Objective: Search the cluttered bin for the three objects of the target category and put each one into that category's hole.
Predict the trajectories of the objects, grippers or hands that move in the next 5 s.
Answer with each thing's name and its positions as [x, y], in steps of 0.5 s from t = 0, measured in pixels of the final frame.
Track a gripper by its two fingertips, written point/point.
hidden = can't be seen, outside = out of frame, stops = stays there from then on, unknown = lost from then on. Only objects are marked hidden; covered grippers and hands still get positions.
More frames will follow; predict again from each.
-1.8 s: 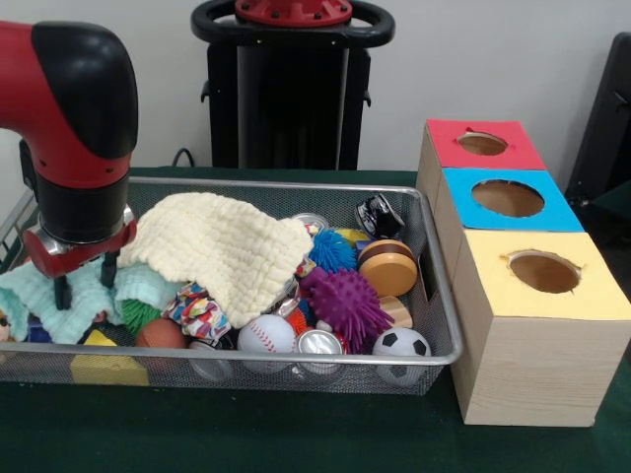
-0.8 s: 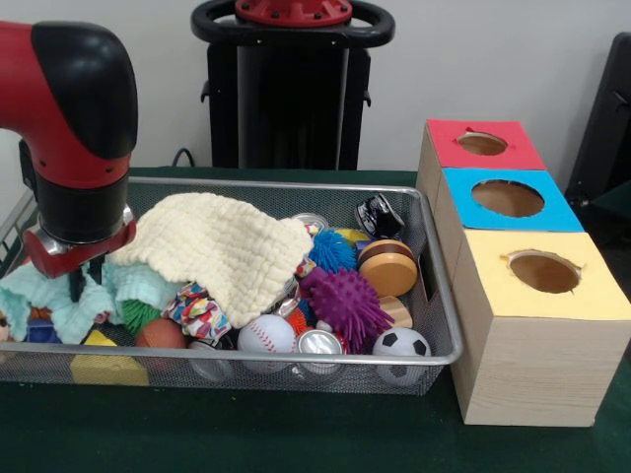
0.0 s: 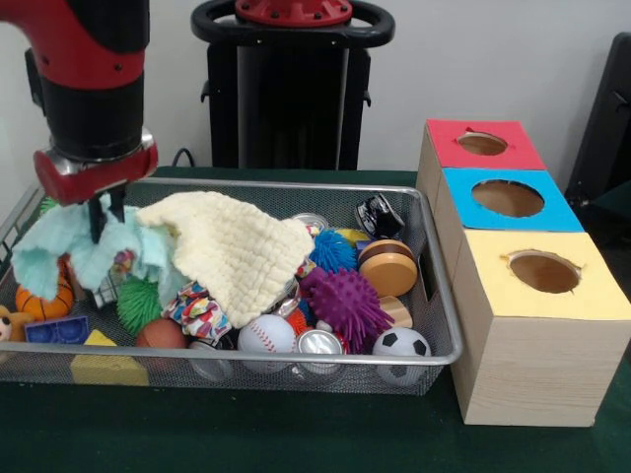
mint green cloth: [98, 251] [132, 218] [171, 209] [214, 204] [250, 203] [267, 202] [305, 238] [312, 247] stops
cream cloth: [229, 248] [236, 250] [238, 252] [239, 255] [240, 255] [237, 252] stops
gripper: [105, 244]/[105, 244] [155, 193]/[155, 193] [187, 175]/[187, 175] [232, 165]/[232, 165] [270, 161]/[270, 161] [286, 158]/[286, 158] [307, 148]/[272, 168] [283, 158]/[249, 176] [204, 189]/[170, 205] [135, 205]/[102, 219] [110, 218]/[76, 233]

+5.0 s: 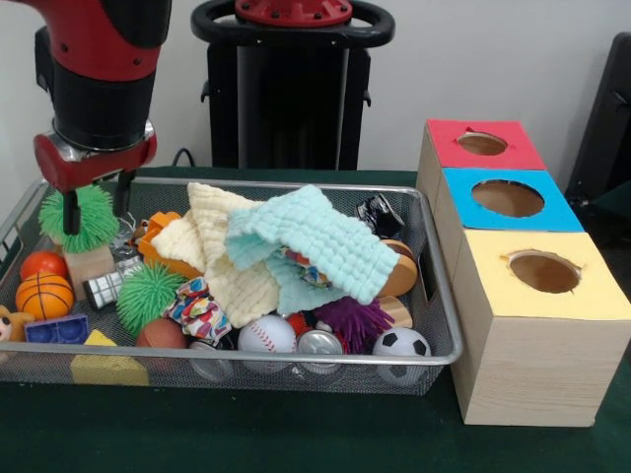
gripper: [110, 219]/[76, 233] [124, 241]/[92, 257] [128, 243]/[101, 264] [130, 240]/[108, 263] [129, 240]/[108, 263] [122, 229]/[100, 252] [129, 231]/[108, 254] [144, 240]/[125, 264] [142, 248]/[122, 272] [119, 251]/[99, 274] [106, 224]/[85, 248]

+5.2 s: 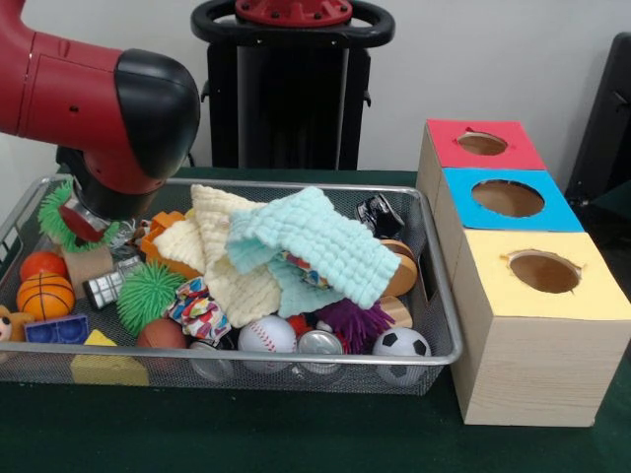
green spiky ball: [78, 216] [77, 215] [79, 214] [99, 215] [118, 216] stops
gripper: [105, 220]/[84, 243] [109, 213]/[87, 235] [127, 208]/[106, 231] [142, 236]/[122, 260] [136, 239]/[121, 265] [139, 234]/[127, 260] [144, 204]/[133, 232] [112, 194]/[99, 221] [81, 189]/[65, 216] [80, 188]/[63, 214] [92, 203]/[76, 229]

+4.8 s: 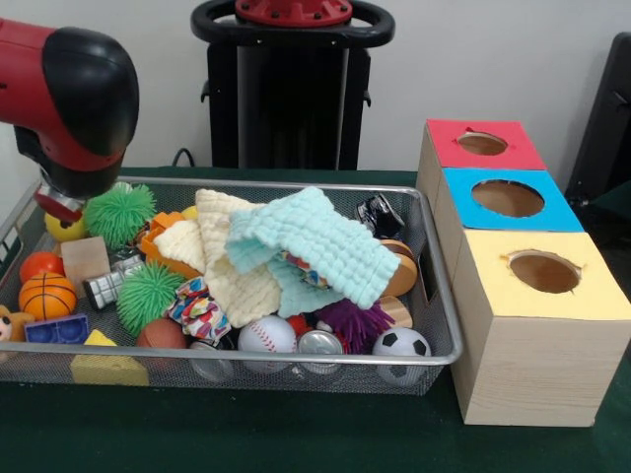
gripper: [88, 199]/[71, 225] [105, 205]/[89, 231] [114, 208]/[98, 233] [131, 212]/[115, 239] [128, 228]/[128, 228] [130, 228]/[130, 228] [140, 216]/[125, 243] [150, 218]/[136, 245] [132, 214]/[119, 241] [129, 212]/[117, 238] [141, 222]/[130, 248]

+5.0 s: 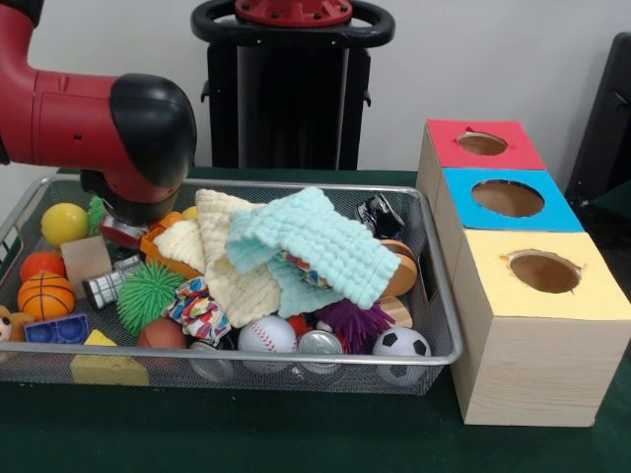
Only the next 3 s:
green spiky ball: [122, 216] [121, 216] [121, 216] [118, 215] [108, 214] [101, 214] [111, 207]
gripper: [141, 222]/[130, 248] [135, 235]/[135, 235] [135, 233]/[135, 233] [127, 232]/[127, 232] [112, 225]/[112, 225] [105, 209]/[105, 209] [124, 191]/[124, 191]

